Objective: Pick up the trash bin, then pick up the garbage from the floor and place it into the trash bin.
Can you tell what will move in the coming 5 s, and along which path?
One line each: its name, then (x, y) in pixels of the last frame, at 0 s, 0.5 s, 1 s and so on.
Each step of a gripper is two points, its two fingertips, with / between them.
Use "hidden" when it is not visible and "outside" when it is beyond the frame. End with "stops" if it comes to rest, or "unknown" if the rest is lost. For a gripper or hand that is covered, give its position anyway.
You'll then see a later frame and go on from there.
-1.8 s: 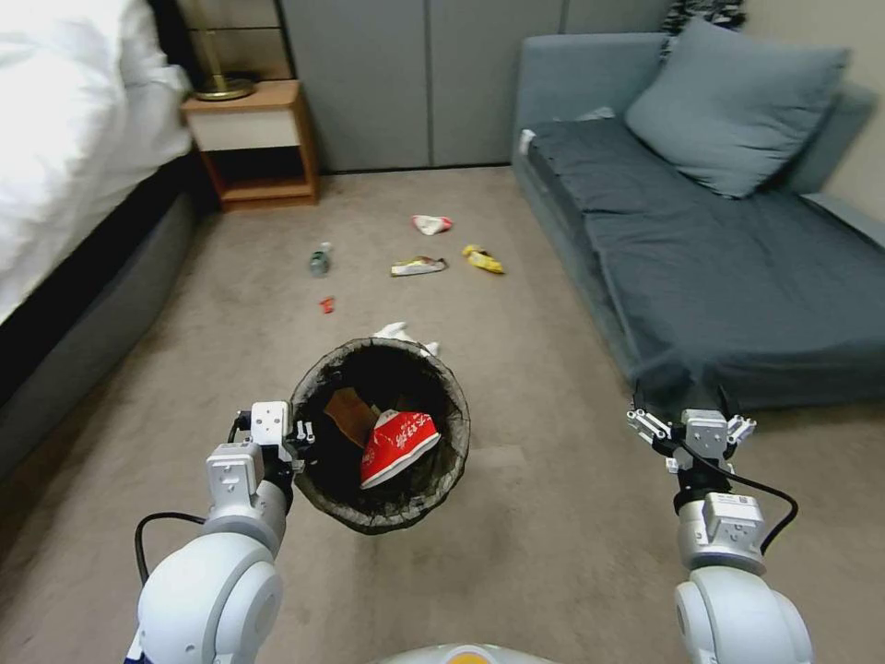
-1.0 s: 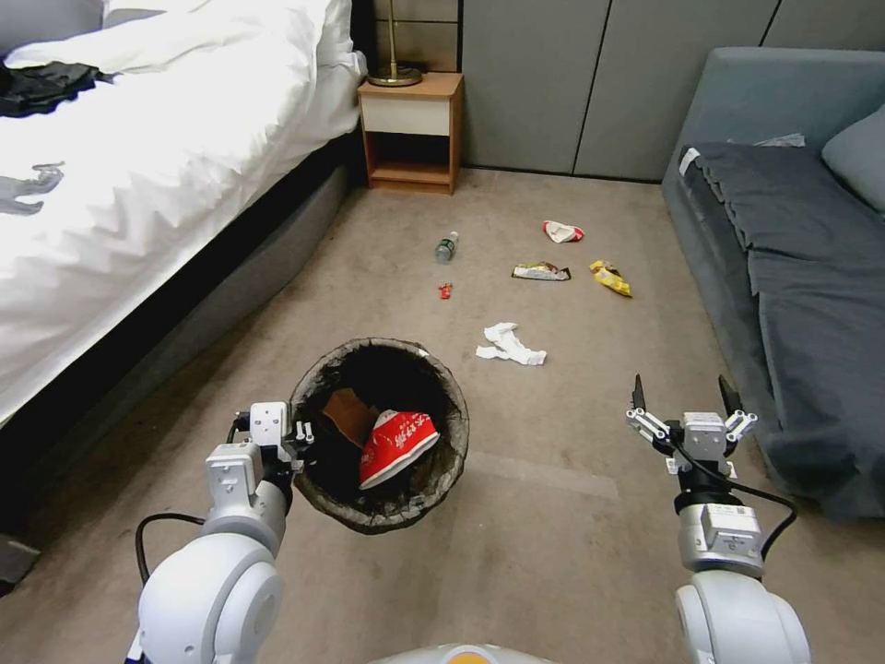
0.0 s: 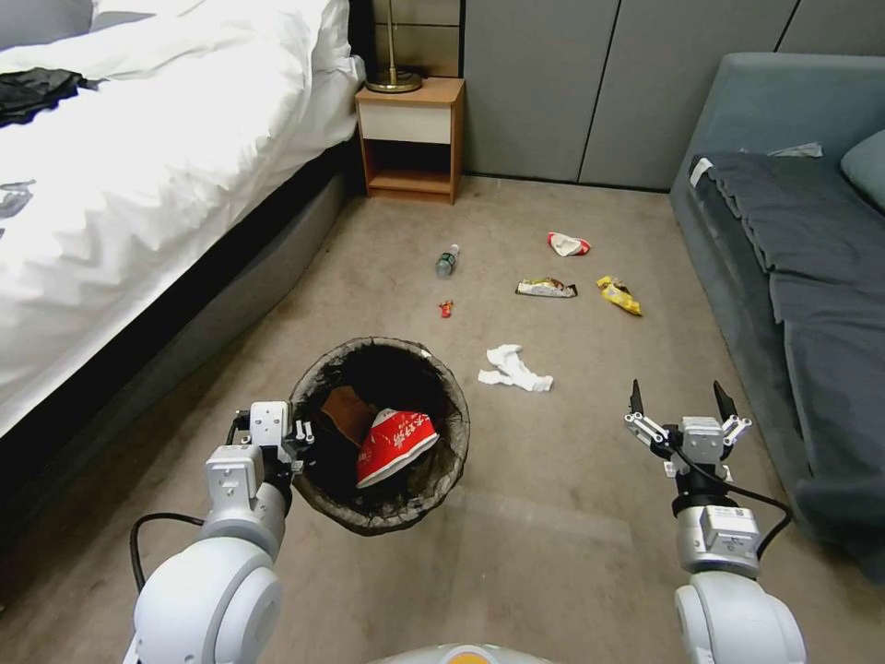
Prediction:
crumpled white tissue: (514, 371) (518, 398) (522, 429) (527, 467) (534, 508) (538, 533) (538, 533) (538, 533) (538, 533) (535, 530) (532, 528)
yellow snack wrapper: (619, 296) (628, 315) (637, 335) (648, 359) (660, 385) (668, 401) stops
gold and silver snack wrapper: (546, 288) (551, 307) (557, 326) (563, 349) (569, 375) (573, 390) stops
robot's right gripper: (715, 384)/(637, 382) (714, 388)/(636, 386) (714, 390)/(637, 389) (715, 391)/(638, 389) (715, 393)/(637, 392) (689, 415)/(619, 419) (573, 493)/(526, 510) (546, 537)/(504, 557) (572, 539)/(530, 558) (577, 537)/(536, 554) (569, 539)/(543, 551)

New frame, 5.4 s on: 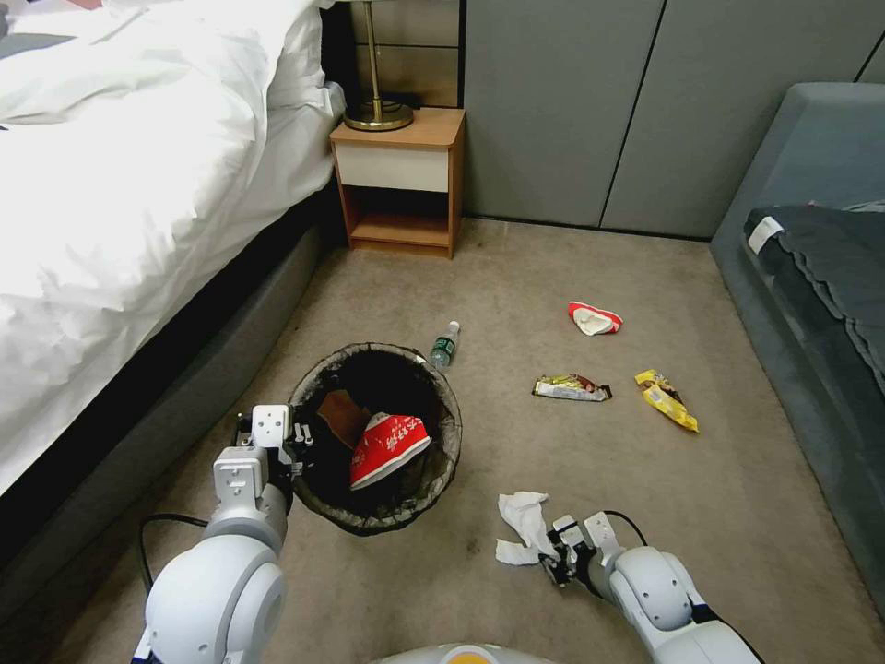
crumpled white tissue: (531, 533) (528, 524) (480, 436) (435, 390) (395, 407) (391, 405) (392, 412) (395, 432) (392, 433) (387, 427) (379, 424)
robot's right gripper: (553, 551)/(541, 557) (546, 536)/(546, 536) (516, 416)/(516, 417) (463, 396)/(463, 396) (427, 406)/(427, 406) (413, 400)/(413, 400) (420, 386)/(414, 400) (427, 375)/(406, 421) (429, 370)/(401, 427) (426, 355)/(391, 398) (445, 362)/(407, 400)

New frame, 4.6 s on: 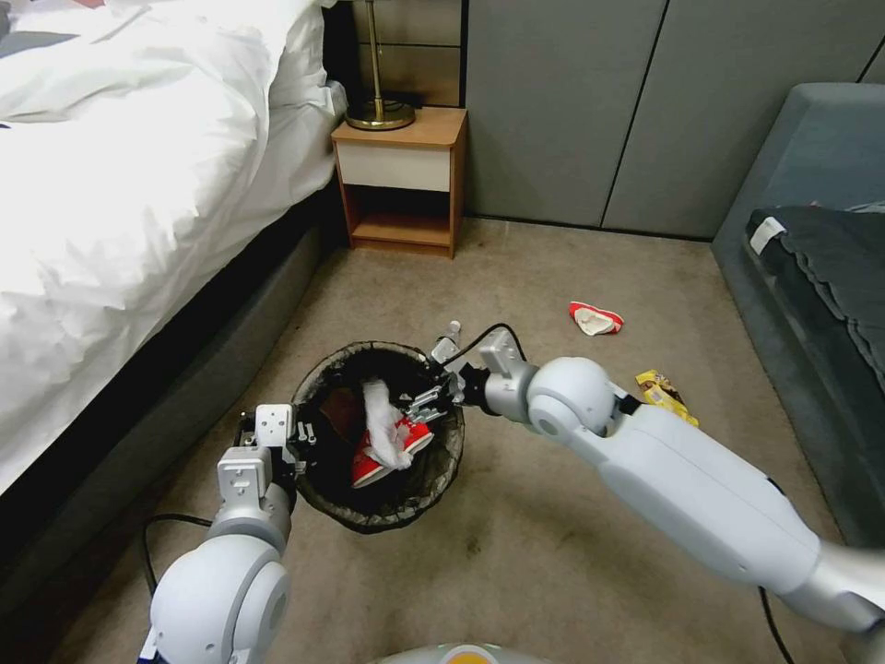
yellow snack wrapper: (666, 401) (666, 401) hidden hidden (666, 401) (666, 401) (670, 408) (679, 425) (690, 450) (704, 479) (719, 508)
gold and silver snack wrapper: hidden hidden hidden (573, 390) (573, 390) (573, 390) (574, 396) (579, 411) (585, 436) (593, 462) (601, 488)
robot's right gripper: (431, 362)/(393, 401) (445, 363)/(407, 402) (448, 324)/(402, 372) (562, 259)/(500, 289) (722, 310)/(643, 310) (787, 353)/(698, 343) (779, 360)/(695, 347) (772, 359)/(689, 347) (772, 359)/(689, 347) (767, 356)/(684, 345) (764, 354)/(682, 344)

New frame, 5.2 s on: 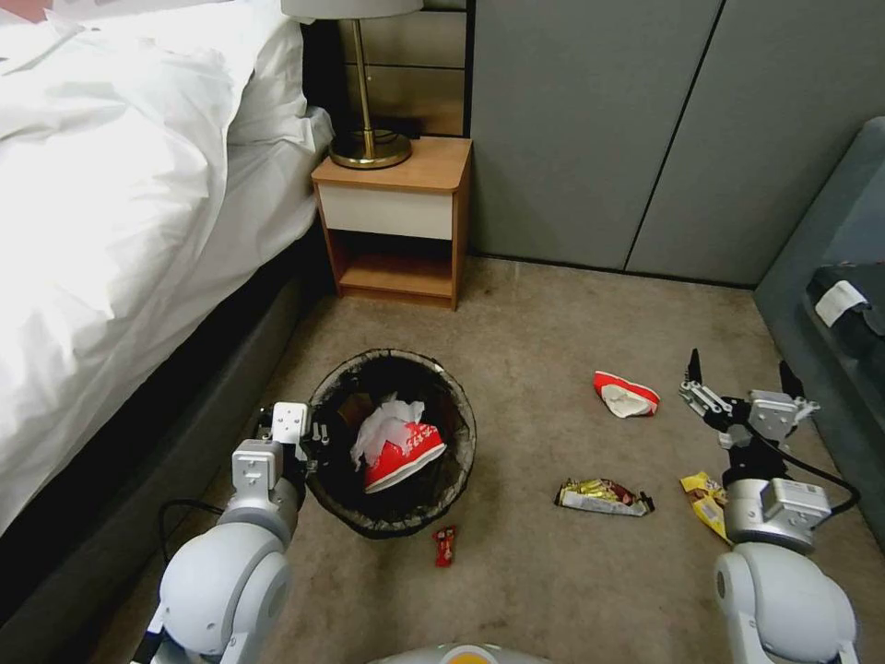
yellow snack wrapper: (725, 520) (732, 537) (732, 537) (732, 537) (732, 537) (731, 537) (724, 518) (710, 470) (696, 422) (602, 341) (499, 344)
robot's right gripper: (778, 361)/(693, 350) (815, 377)/(722, 363) (715, 446)/(655, 436) (722, 484)/(667, 474) (745, 519)/(687, 506) (760, 539)/(702, 524) (734, 543)/(708, 536) (715, 517)/(714, 517) (675, 414)/(675, 414) (587, 315)/(587, 315) (468, 351)/(468, 352)

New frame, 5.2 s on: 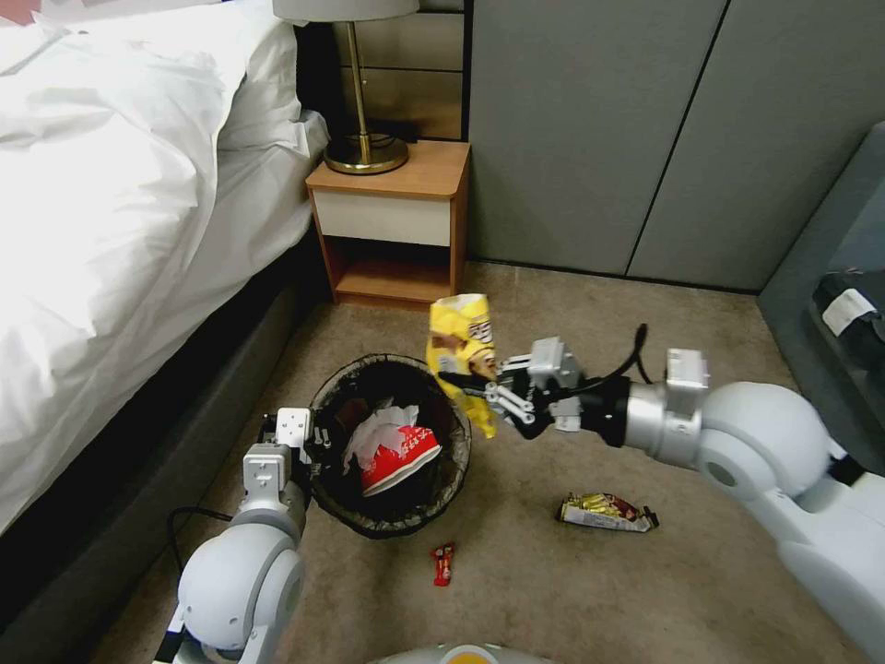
yellow snack wrapper: (463, 360) (414, 373) (379, 394) (391, 439) (373, 452) stops
robot's right gripper: (440, 376)/(439, 377) (368, 389)/(367, 390) (363, 398)/(363, 399) (381, 389)/(363, 421) (394, 369)/(362, 426) (491, 309)/(454, 358) (625, 292)/(575, 321) (652, 377)/(603, 398) (609, 442)/(570, 464) (628, 488)/(591, 512) (629, 489)/(593, 514)

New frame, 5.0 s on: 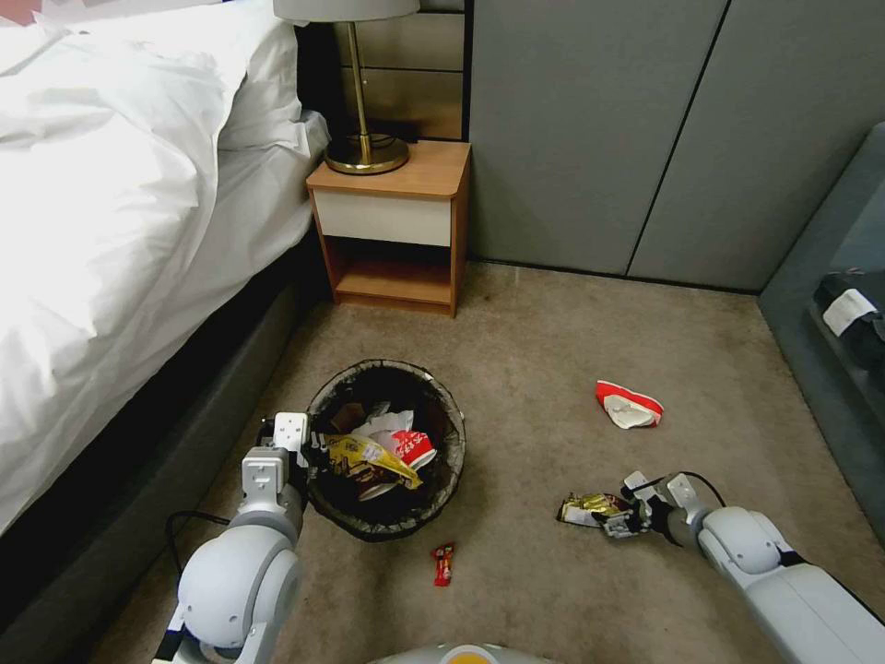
gold and silver snack wrapper: (607, 513) (608, 513) (608, 510) (602, 484) (545, 387) (454, 331) (394, 362) (376, 380) (376, 382) (383, 418) (386, 440)
robot's right gripper: (629, 489)/(593, 514) (624, 499)/(601, 518) (609, 509)/(604, 514) (609, 502)/(609, 502) (557, 405)/(557, 405) (467, 341)/(467, 341) (378, 369)/(378, 369) (388, 389)/(388, 389) (398, 377)/(395, 386) (417, 359)/(396, 404) (425, 355)/(398, 416)

